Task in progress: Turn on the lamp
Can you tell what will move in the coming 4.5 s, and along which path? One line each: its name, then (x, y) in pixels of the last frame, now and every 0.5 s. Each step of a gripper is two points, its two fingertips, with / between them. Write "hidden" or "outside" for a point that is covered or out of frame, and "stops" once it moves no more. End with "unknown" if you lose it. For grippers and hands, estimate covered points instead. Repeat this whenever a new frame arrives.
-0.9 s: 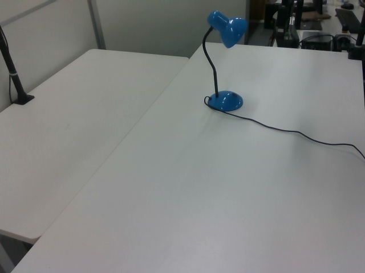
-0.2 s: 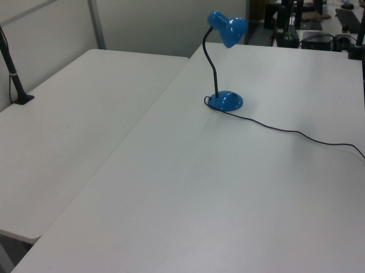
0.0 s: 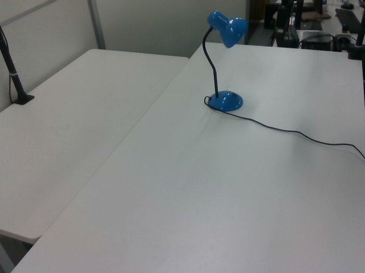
gripper: (285, 29)/(280, 39) (286, 29)/(289, 39) (280, 51)/(283, 60) (259, 71)/(259, 71) (241, 87)/(241, 87) (235, 91)/(235, 91) (232, 92)/(232, 92) (243, 93)/(242, 93) (290, 68)/(290, 68) (290, 39)/(289, 41)

